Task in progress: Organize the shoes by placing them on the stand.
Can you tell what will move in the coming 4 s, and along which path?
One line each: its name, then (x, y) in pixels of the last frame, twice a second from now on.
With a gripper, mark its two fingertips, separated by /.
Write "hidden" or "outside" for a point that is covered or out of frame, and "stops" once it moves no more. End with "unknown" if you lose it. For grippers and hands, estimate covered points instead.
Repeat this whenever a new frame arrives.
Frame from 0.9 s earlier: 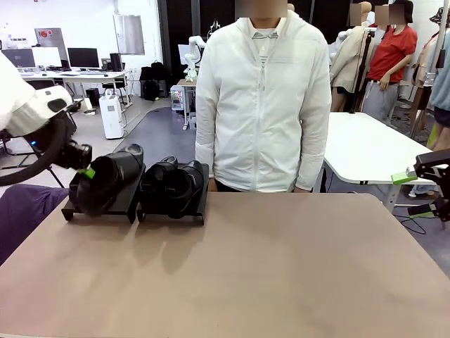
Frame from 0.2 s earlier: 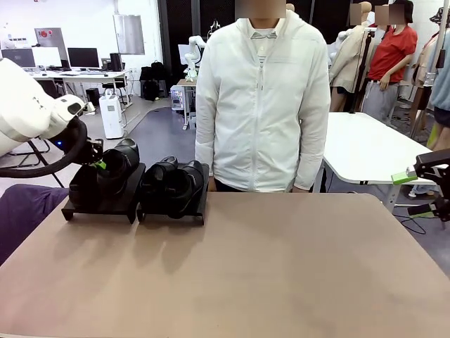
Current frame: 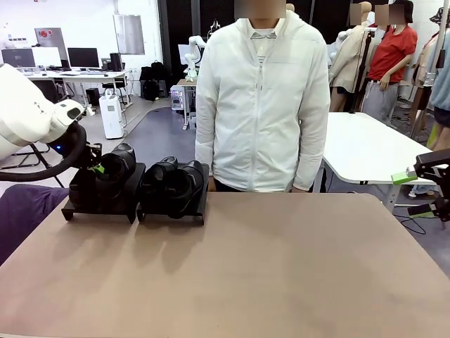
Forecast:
black leather shoe: (115, 171) (114, 174) (115, 177) (116, 180) stops
robot's left gripper: (101, 172)/(101, 172) (101, 176)/(100, 176) (102, 180)/(101, 180) (109, 173)/(96, 175) (115, 169)/(88, 172) (97, 207)/(77, 222) (70, 205)/(52, 231) (82, 211)/(63, 234) (81, 210)/(62, 233)

